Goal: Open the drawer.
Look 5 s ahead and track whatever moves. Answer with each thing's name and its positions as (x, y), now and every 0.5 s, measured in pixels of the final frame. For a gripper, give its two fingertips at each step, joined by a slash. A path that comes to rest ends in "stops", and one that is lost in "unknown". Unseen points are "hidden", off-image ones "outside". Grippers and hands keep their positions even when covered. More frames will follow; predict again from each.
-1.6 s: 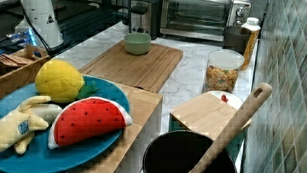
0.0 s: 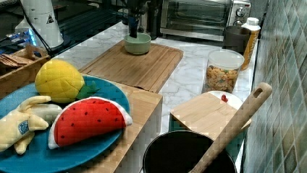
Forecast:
wooden drawer: hidden hidden hidden hidden hidden hidden hidden hidden (100, 107) (106, 98) (116, 84)
black robot gripper: (126, 25)/(134, 38) (119, 44)/(133, 40) (111, 52)/(129, 44) (102, 57)/(124, 48) (102, 61)/(125, 52) (100, 70)/(123, 62) (98, 80)/(121, 72) (95, 89)/(118, 81) (98, 87)/(122, 79) (108, 78)/(130, 71) (122, 67)/(142, 61)

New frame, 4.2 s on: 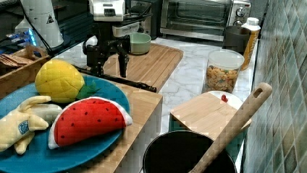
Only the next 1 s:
wooden drawer: (100, 107) (110, 93) (120, 78)
black robot gripper: (100, 85)/(123, 77) (114, 74)/(135, 67) (128, 63)/(146, 57)

